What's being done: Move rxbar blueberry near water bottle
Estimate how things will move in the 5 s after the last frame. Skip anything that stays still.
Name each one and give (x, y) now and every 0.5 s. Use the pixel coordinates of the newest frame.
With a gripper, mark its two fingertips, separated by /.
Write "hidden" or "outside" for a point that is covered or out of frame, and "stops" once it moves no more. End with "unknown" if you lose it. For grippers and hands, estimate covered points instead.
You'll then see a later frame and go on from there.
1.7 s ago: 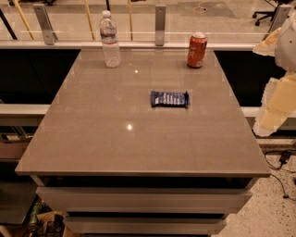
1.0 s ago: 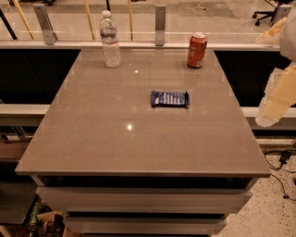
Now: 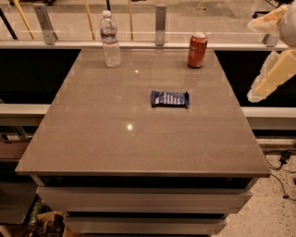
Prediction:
robot gripper: (252, 99)/(248, 25) (240, 103)/(237, 38) (231, 106)/(230, 50) (224, 107)/(226, 56) (220, 107)/(223, 59) (216, 107)/(218, 60) (209, 107)/(210, 62) (201, 109)/(203, 66) (193, 112)/(197, 70) (186, 114)/(191, 73) (178, 116)/(182, 77)

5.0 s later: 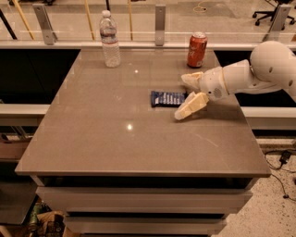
blue rxbar blueberry bar: (170, 99) (170, 99) (169, 99) (169, 100) (169, 100) (169, 98) (168, 94) (168, 87) (164, 77) (159, 67) (150, 59)
robot gripper: (178, 116)/(182, 77) (175, 115)/(179, 81) (173, 112)/(175, 85) (170, 107)/(171, 90) (169, 106)/(170, 92) (169, 104)/(169, 90) (168, 99)/(169, 85) (168, 92)/(168, 79) (164, 81)/(165, 69) (158, 71)/(160, 60) (150, 63)/(153, 53)

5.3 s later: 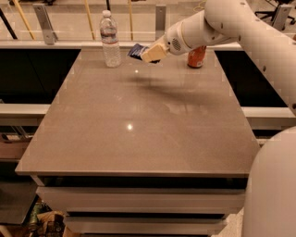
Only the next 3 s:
blue rxbar blueberry bar: (144, 54) (141, 57) (137, 63) (135, 65) (135, 66) (136, 65) (136, 68)
robot gripper: (144, 58)/(147, 49) (139, 60)/(143, 52) (135, 66)/(138, 58) (132, 67)/(136, 59) (131, 69)/(135, 60) (130, 70)/(135, 59) (123, 76)/(135, 56)

